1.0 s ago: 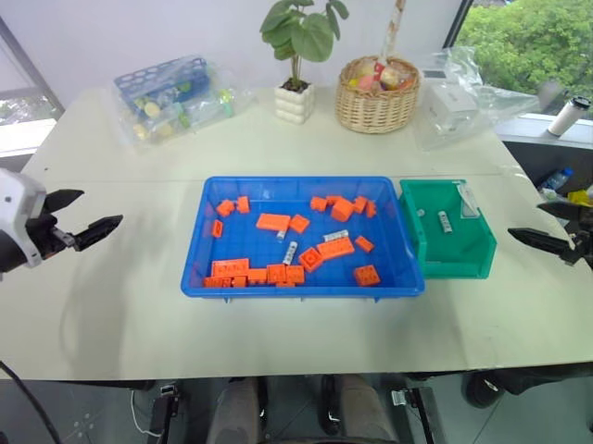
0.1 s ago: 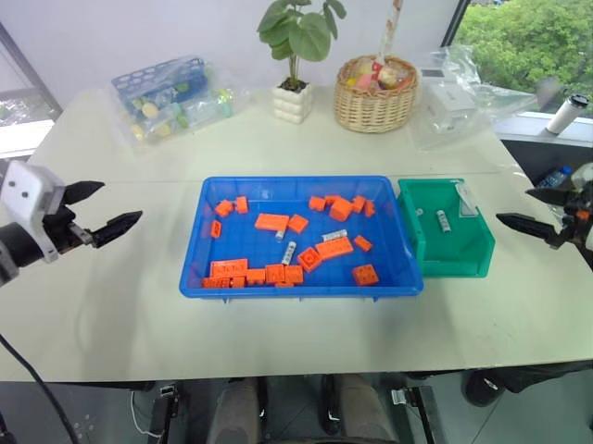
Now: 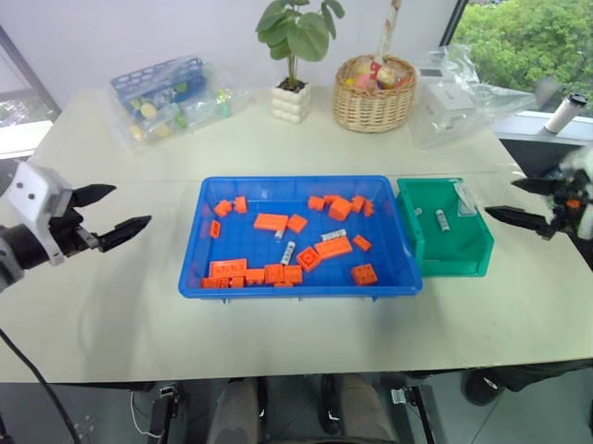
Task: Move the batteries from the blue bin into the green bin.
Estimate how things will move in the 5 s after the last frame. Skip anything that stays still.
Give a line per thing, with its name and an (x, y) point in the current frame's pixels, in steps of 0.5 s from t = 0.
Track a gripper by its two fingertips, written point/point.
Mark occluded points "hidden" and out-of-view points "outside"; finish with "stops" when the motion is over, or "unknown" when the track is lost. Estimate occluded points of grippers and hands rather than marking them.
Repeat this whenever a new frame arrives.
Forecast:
white battery: (280, 229) (282, 231) hidden hidden (265, 228) hidden (433, 247) hidden hidden hidden hidden
long orange brick: (271, 222) (273, 221) (271, 221) (260, 226) (236, 238) stops
square orange brick: (310, 259) (310, 259) (310, 259) (310, 259) (310, 259) (310, 259) (310, 259) (310, 259) (310, 259) (325, 259) (327, 259)
long orange brick: (335, 248) (335, 248) (335, 248) (335, 248) (335, 248) (335, 248) (335, 248) (335, 248) (335, 248) (346, 246) (348, 246)
left gripper: (117, 187)/(152, 216) (168, 202)/(188, 243) (184, 205)/(204, 246) (186, 204)/(206, 245) (187, 203)/(208, 243) (205, 201)/(223, 242) (208, 191)/(226, 232) (220, 201)/(235, 245) (225, 207)/(239, 252) (218, 210)/(235, 255) (222, 206)/(240, 250)
right gripper: (511, 182)/(484, 209) (333, 190)/(318, 222) (280, 207)/(271, 234) (269, 214)/(262, 234) (256, 216)/(248, 240) (426, 163)/(409, 186) (440, 167)/(415, 199) (328, 215)/(313, 246) (274, 204)/(290, 245) (272, 225)/(296, 258) (281, 243)/(274, 256)

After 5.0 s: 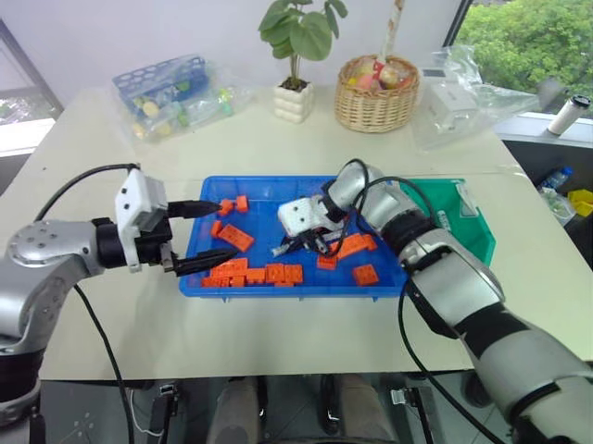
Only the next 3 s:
white battery: hidden (440, 250) (450, 251) (453, 251) hidden hidden (459, 254)
white battery: (284, 248) (354, 190) (423, 237) (433, 246) (433, 249) (433, 249) (439, 251)
white battery: (335, 235) (336, 235) (335, 235) (336, 235) (335, 235) (335, 232) (448, 200)
left gripper: (222, 206)/(240, 250) (231, 201)/(245, 243) (242, 189)/(257, 230) (243, 190)/(257, 232) (238, 185)/(254, 228) (236, 184)/(253, 227) (228, 193)/(245, 231)
right gripper: (281, 243)/(274, 256) (365, 173)/(355, 185) (460, 183)/(435, 200) (368, 194)/(354, 220) (339, 216)/(331, 241) (334, 226)/(330, 236) (457, 194)/(442, 204)

